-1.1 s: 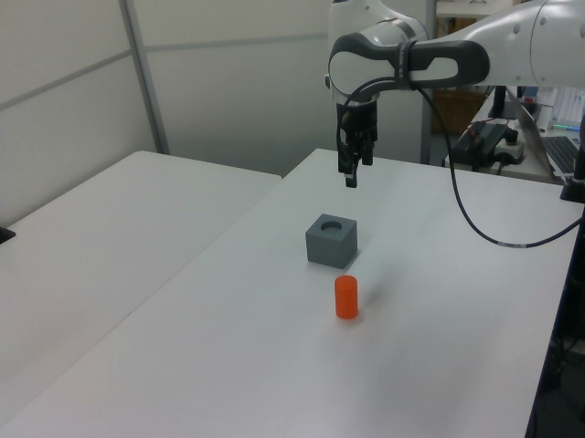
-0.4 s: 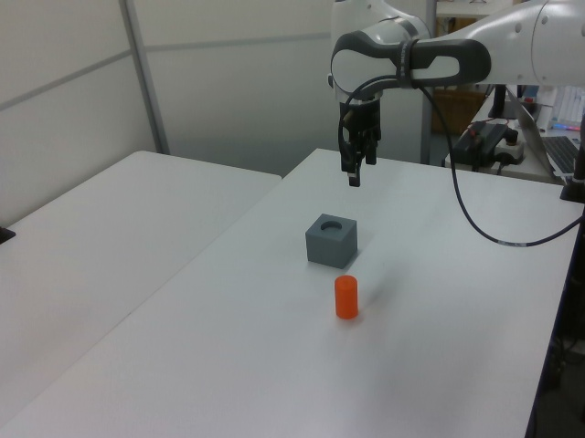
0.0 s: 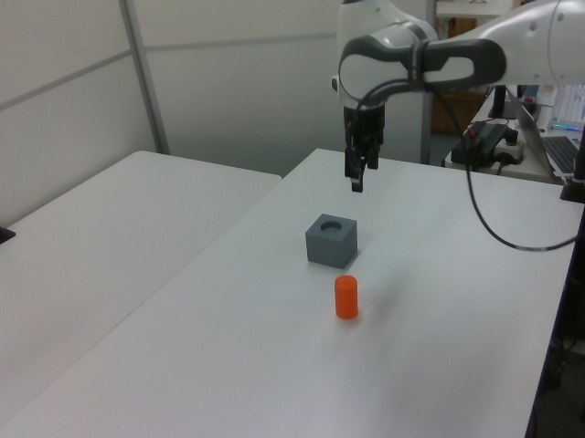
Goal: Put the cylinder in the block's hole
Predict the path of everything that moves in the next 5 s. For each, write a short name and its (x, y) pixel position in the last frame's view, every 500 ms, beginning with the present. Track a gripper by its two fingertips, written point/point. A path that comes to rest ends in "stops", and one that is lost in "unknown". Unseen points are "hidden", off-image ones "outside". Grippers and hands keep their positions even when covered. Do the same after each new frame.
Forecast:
orange cylinder: (346, 297) (346, 297) (346, 297) (346, 298) (339, 279) (328, 238) (328, 203) (328, 208) (333, 215) (336, 219) (335, 221)
gripper: (373, 170)/(358, 191) (369, 218)/(359, 243) (356, 258)/(348, 285) (350, 274)/(345, 298) (346, 276)/(343, 292) (337, 204)/(328, 215) (338, 191)/(328, 201) (336, 194)/(327, 204) (341, 201)/(332, 211) (346, 207)/(338, 217) (346, 184)/(330, 203)

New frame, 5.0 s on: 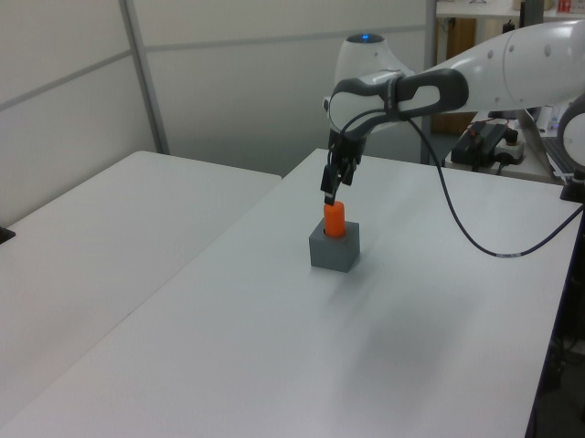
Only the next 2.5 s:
gripper: (346, 184)/(330, 203) (356, 165)/(340, 184) (372, 169)/(357, 189) (360, 175)/(345, 195) stops

